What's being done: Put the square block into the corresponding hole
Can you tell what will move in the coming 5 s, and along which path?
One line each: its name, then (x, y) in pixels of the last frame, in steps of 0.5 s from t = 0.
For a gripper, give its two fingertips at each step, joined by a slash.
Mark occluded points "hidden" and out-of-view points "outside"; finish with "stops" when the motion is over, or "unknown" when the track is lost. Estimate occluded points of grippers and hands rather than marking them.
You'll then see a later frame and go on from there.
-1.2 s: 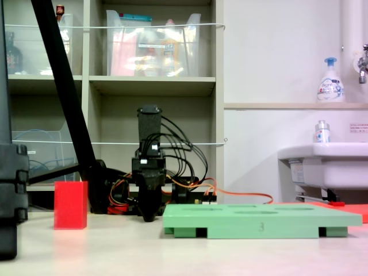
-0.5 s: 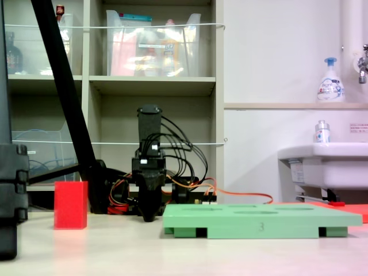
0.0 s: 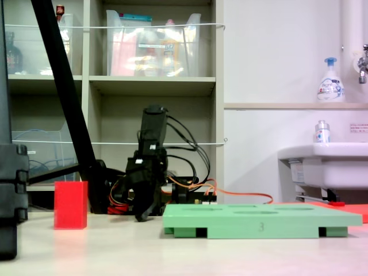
red square block: (71, 205) (71, 205) (71, 205) (71, 205) (71, 205) (74, 205) (79, 204) (82, 199) (96, 184) (156, 166) (205, 175)
gripper: (143, 248)/(143, 233) (135, 223)/(138, 222) (128, 175)/(136, 170) (116, 162)/(120, 169) (112, 174)/(112, 191) (109, 178)/(107, 195) (107, 196)/(106, 206) (107, 196)/(106, 205) (111, 179)/(112, 183) (146, 168)/(169, 170) (171, 173)/(199, 176)

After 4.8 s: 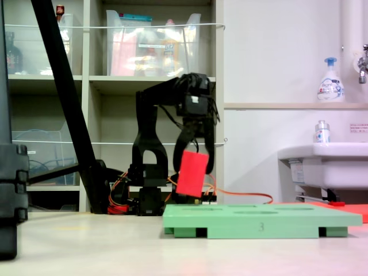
red square block: (193, 174) (224, 178) (231, 185) (237, 191) (243, 197) (244, 200) (242, 202) stops
gripper: (162, 173)/(189, 176) (188, 177)/(216, 180) (196, 182)/(223, 185) (207, 187)/(233, 190) (207, 194)/(233, 198) (196, 186)/(232, 191) (164, 136)/(202, 125) (148, 172)/(160, 159) (149, 237)/(157, 226) (153, 248)/(158, 232) (153, 248)/(158, 232)

